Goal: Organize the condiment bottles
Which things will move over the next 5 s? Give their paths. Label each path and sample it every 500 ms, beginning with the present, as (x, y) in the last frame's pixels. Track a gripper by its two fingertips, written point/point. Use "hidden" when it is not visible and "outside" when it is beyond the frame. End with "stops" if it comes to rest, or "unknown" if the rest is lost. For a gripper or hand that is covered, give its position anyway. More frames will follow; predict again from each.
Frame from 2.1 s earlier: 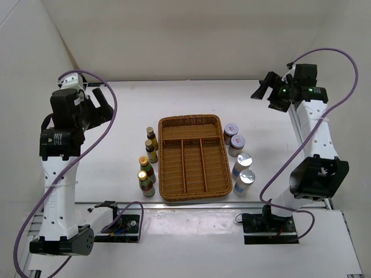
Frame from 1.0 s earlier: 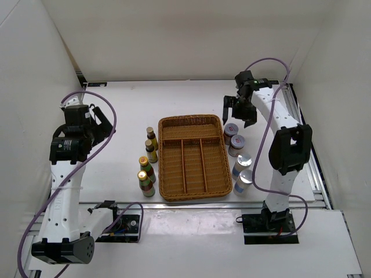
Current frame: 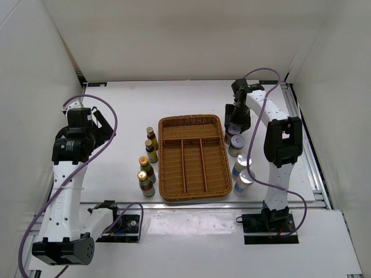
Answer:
small white-lidded jar: (232, 134) (228, 119) (204, 125) (208, 128) stops
small white-lidded jar: (237, 145) (237, 145) (237, 145) (237, 145) (237, 145) (237, 145) (237, 145) (233, 120) (210, 109) (188, 130) (188, 127)
robot's left gripper: (91, 144)/(110, 132) (93, 147)/(111, 135) (94, 148)/(112, 136) (94, 149)/(112, 137) (95, 150)/(114, 138) (98, 151)/(116, 139) (100, 151)/(118, 139) (101, 150)/(119, 139) (105, 149)/(123, 139) (105, 149)/(124, 140) (107, 149)/(126, 141)
robot's right gripper: (227, 131)/(240, 133) (225, 99)/(238, 100) (198, 122)/(211, 121) (203, 129)/(215, 128) (216, 113)/(236, 113) (231, 136)/(251, 138) (231, 142)/(244, 144) (229, 109)/(244, 111) (182, 109)/(194, 107) (181, 128)/(193, 125) (186, 120)/(205, 113)

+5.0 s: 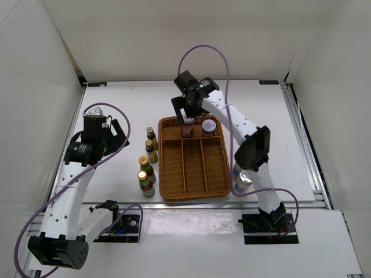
silver-lidded shaker with blue label: (242, 166) (242, 166) (242, 166) (242, 166) (242, 161) (231, 134) (220, 147) (216, 149) stops
robot's left gripper: (107, 149)/(126, 141) (109, 152)/(128, 144) (110, 153)/(129, 145) (111, 153)/(130, 145) stops
robot's right gripper: (184, 122)/(203, 116) (230, 126)/(254, 124) (235, 165)/(257, 167) (234, 168)/(254, 169) (239, 163)/(254, 163) (226, 133)/(241, 132) (214, 151)/(228, 148) (210, 145)/(228, 141) (229, 151)/(252, 150) (236, 178)/(258, 179) (237, 184)/(257, 186)

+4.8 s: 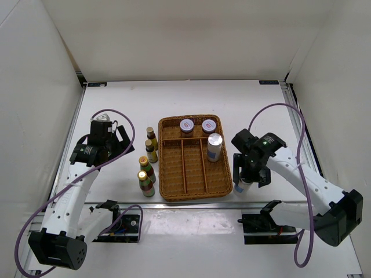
silver-lidded shaker with blue label: (244, 181) (244, 181) (243, 152) (235, 155) (228, 170) (221, 172) (221, 175) (222, 176) (220, 173) stops
robot's right gripper: (238, 184)/(258, 186) (238, 182)/(253, 183) (239, 153)/(255, 155) (232, 154)/(248, 155) (223, 172)/(238, 170) (213, 164)/(227, 161) (214, 169)/(228, 167) (217, 172)/(230, 169) (216, 171)/(229, 167) (215, 170)/(228, 166) (218, 169)/(238, 165)

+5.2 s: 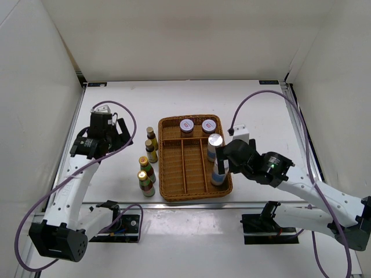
small yellow-labelled bottle: (152, 138) (152, 138) (152, 138) (152, 138) (152, 138) (152, 138) (150, 135) (157, 128) (193, 132) (191, 146) (192, 152)
robot's left gripper: (110, 147)/(129, 140) (112, 135)/(132, 130) (138, 120)/(157, 120) (144, 122)/(160, 123) (143, 133)/(159, 134) (145, 131)/(158, 132) (147, 131)/(154, 131) (142, 99)/(149, 100) (191, 119)/(198, 122) (188, 141)/(195, 144) (188, 143)/(200, 147)
robot's right gripper: (220, 163)/(242, 158) (222, 152)/(245, 148) (226, 151)/(249, 147) (229, 151)/(253, 148) (231, 153)/(255, 150) (232, 153)/(255, 150) (233, 155)/(257, 151) (235, 157)/(258, 155) (244, 160)/(268, 162) (249, 163)/(273, 165) (251, 164)/(275, 165)

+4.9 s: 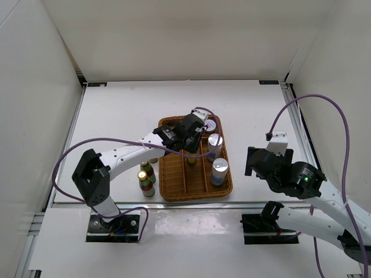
small yellow-labelled bottle: (151, 151) (151, 151) (151, 151) (151, 151) (151, 149) (159, 144) (186, 139) (202, 156) (195, 170) stops
robot's left gripper: (191, 144)/(197, 147) (183, 123)/(202, 131) (137, 125)/(158, 125) (138, 144)/(157, 144) (144, 142)/(156, 143) (146, 119)/(153, 120) (175, 92)/(181, 96) (200, 140)/(204, 145) (197, 158)/(201, 163) (197, 162)/(200, 167) (194, 154)/(205, 170)

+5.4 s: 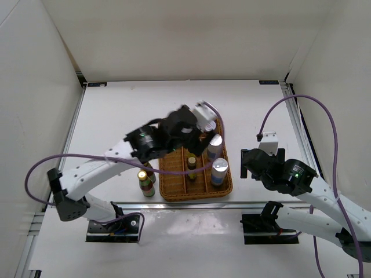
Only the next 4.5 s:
green-labelled sauce bottle with yellow cap: (148, 170) (148, 170) (148, 170) (146, 163) (157, 145) (170, 142) (173, 151) stops
robot's left gripper: (188, 125)/(205, 140) (145, 138)/(166, 139) (138, 161)/(157, 160) (140, 161)/(149, 162) (152, 121)/(161, 123) (164, 134)/(173, 136) (162, 138)/(181, 141) (129, 153)/(151, 152) (130, 179)/(150, 178) (140, 175)/(149, 175)

